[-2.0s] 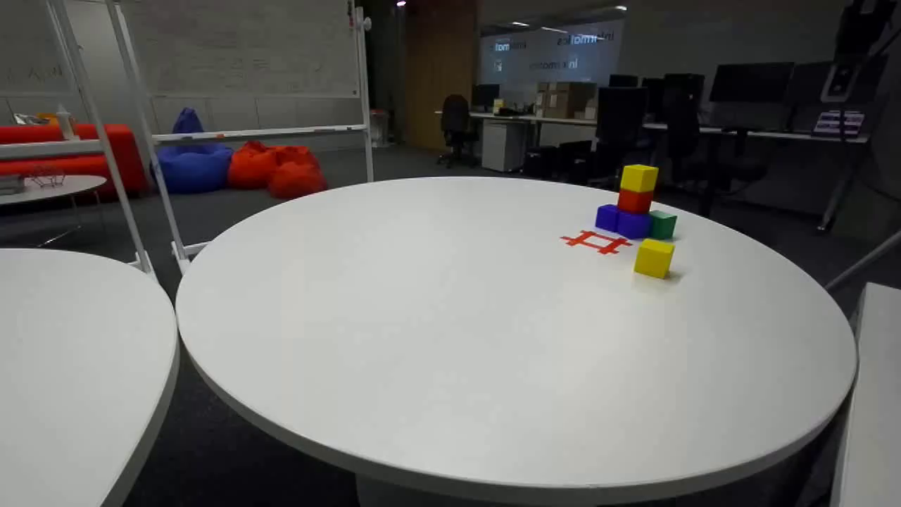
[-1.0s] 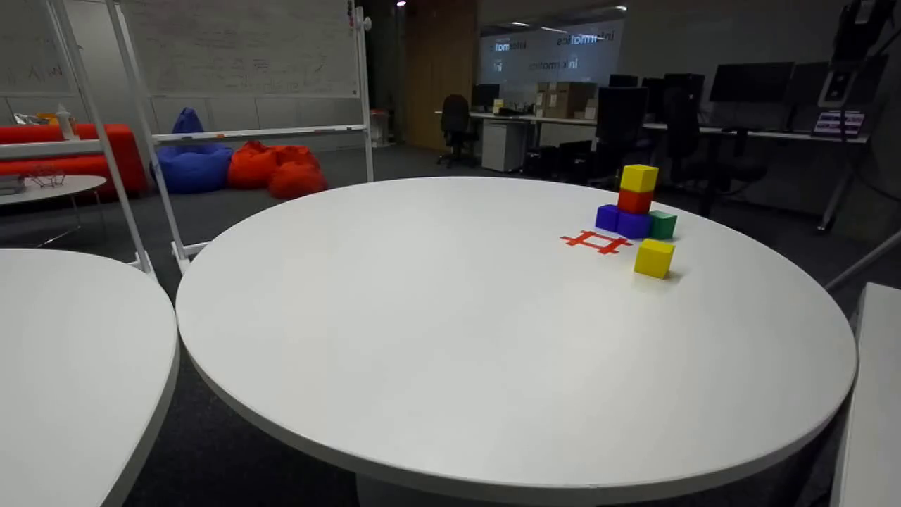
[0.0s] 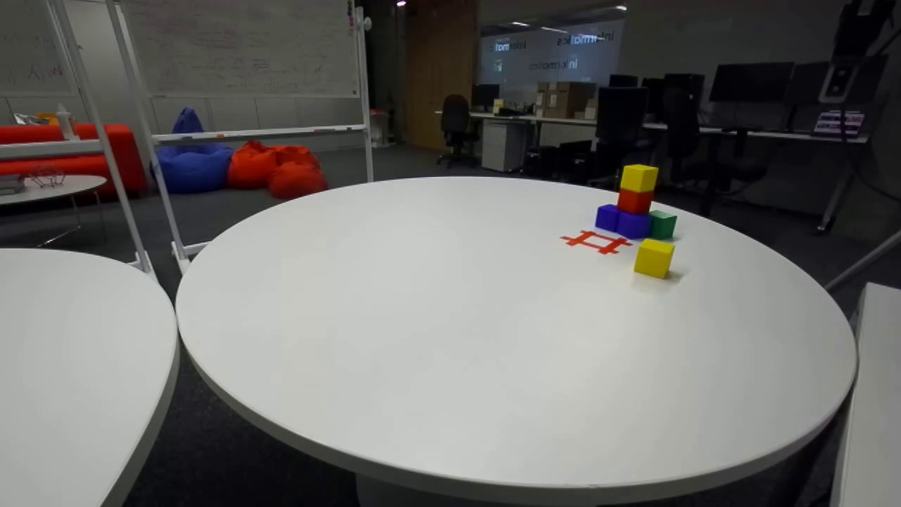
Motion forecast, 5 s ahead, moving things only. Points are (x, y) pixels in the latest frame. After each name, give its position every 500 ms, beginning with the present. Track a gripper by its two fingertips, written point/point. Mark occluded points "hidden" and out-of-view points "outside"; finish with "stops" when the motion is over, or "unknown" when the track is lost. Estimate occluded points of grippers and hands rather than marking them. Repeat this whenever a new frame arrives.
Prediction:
gripper: (835, 91)/(830, 100) (831, 84)/(814, 92) (832, 77)/(794, 82) (833, 77)/(793, 82) (806, 74)/(769, 78) (806, 8)/(771, 8) (804, 15)/(770, 16) (763, 66)/(728, 69) (727, 99)/(691, 104) (712, 114)/(676, 119) (710, 116)/(673, 122)

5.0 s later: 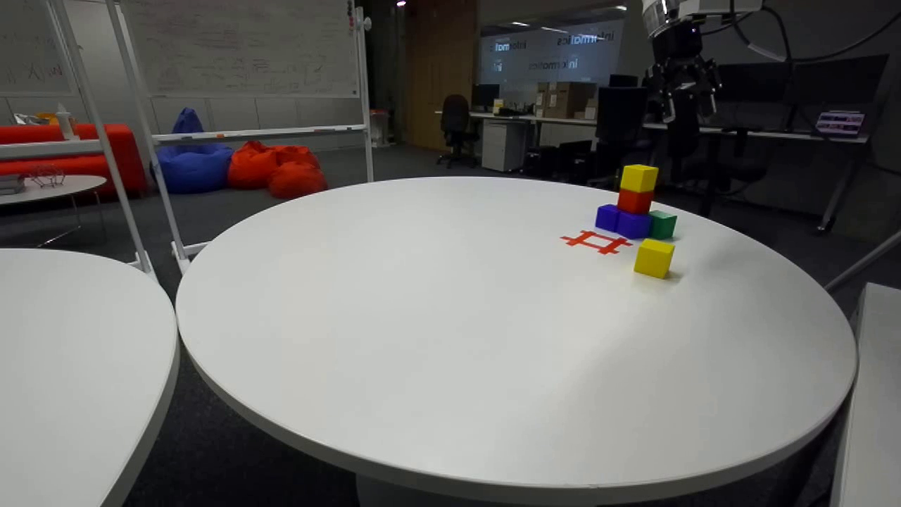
gripper: (710, 116)/(673, 122) (698, 119)/(663, 125) (655, 145)/(625, 151) (649, 149)/(619, 156) (649, 150)/(618, 156) (661, 151)/(626, 155) (662, 151)/(628, 156) (668, 149)/(635, 157) (662, 150)/(630, 158) (650, 151)/(620, 159) (650, 152)/(620, 160)

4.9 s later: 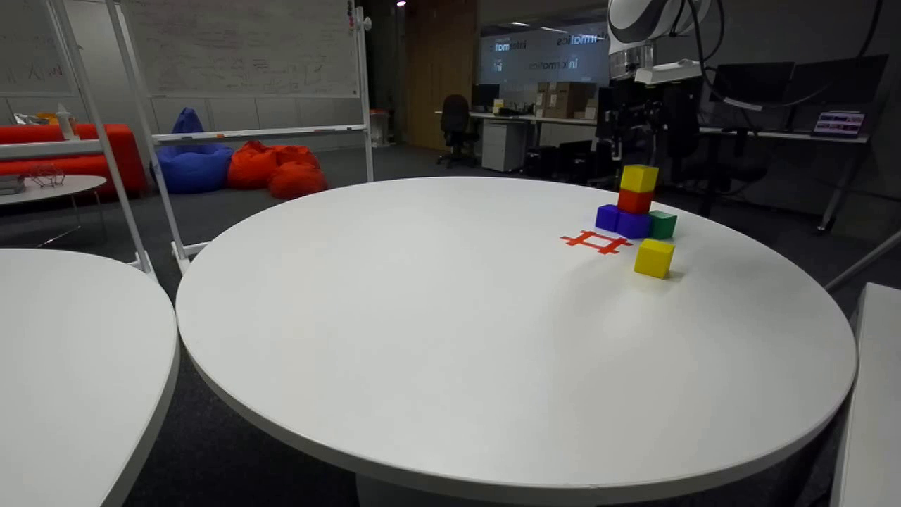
yellow cube: (639, 179) (639, 179) (639, 179) (640, 178) (639, 177) (634, 175) (618, 175) (603, 175) (593, 176) stops
gripper: (650, 151)/(620, 159) (652, 165)/(622, 173) (652, 174)/(622, 184) (649, 178)/(624, 186) (645, 183)/(628, 188) (639, 180)/(622, 186) (619, 177)/(603, 186) (606, 179)/(592, 188) (593, 180)/(581, 189) stops

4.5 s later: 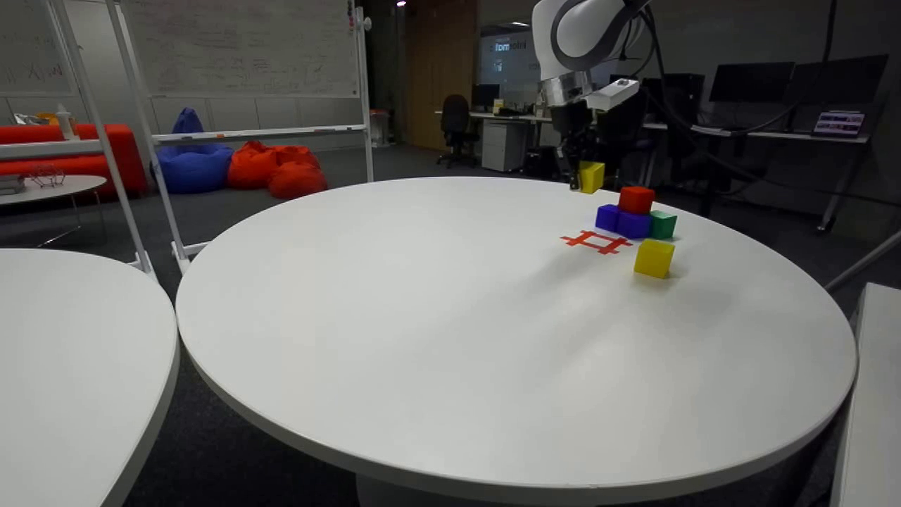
yellow cube: (588, 177) (587, 178) (585, 178) (584, 179) (576, 185) (549, 201) (528, 211) (521, 213) (515, 218) (512, 227) (511, 233)
gripper: (589, 181)/(578, 190) (591, 183)/(579, 192) (587, 185)/(572, 192) (588, 185)/(573, 192) (585, 187)/(570, 195) (551, 208)/(536, 216) (527, 216)/(510, 222) (523, 217)/(506, 222) (522, 225)/(504, 231) (519, 232)/(501, 238) (518, 235)/(501, 241)

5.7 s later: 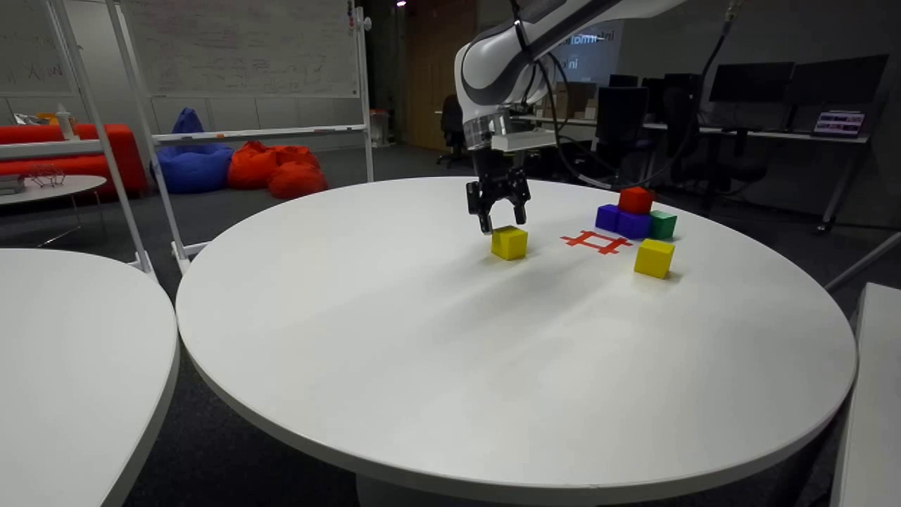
gripper: (521, 225)/(492, 235) (521, 225)/(491, 235) (521, 226)/(491, 236) (521, 226)/(491, 236) (517, 225)/(488, 235) (509, 210)/(479, 219) (523, 194)/(493, 203) (522, 200)/(494, 209) (520, 205)/(507, 209) (538, 198)/(518, 201) (555, 191)/(522, 192)

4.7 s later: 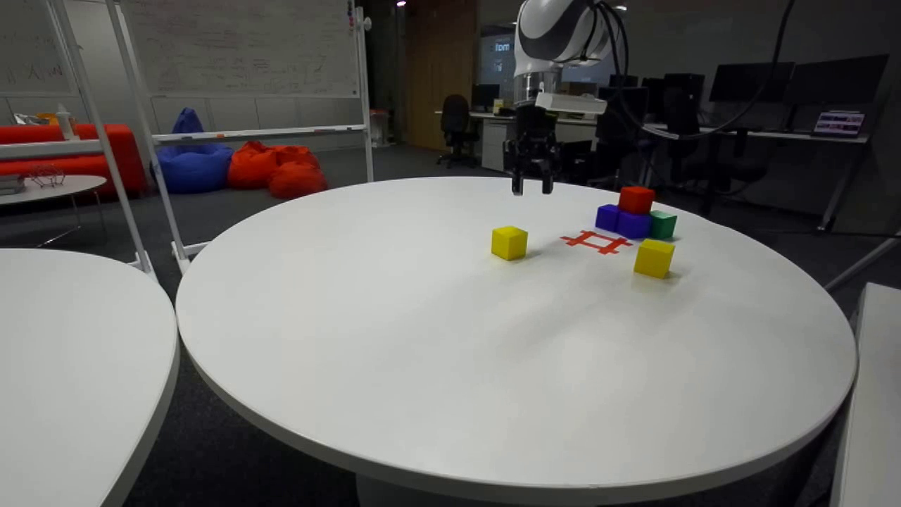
gripper: (546, 195)/(520, 197) (556, 190)/(523, 191) (562, 191)/(528, 193) (571, 189)/(536, 193) (605, 184)/(569, 189) (623, 189)/(586, 194) (624, 190)/(587, 194) (624, 190)/(587, 194) (636, 178)/(603, 191) stops

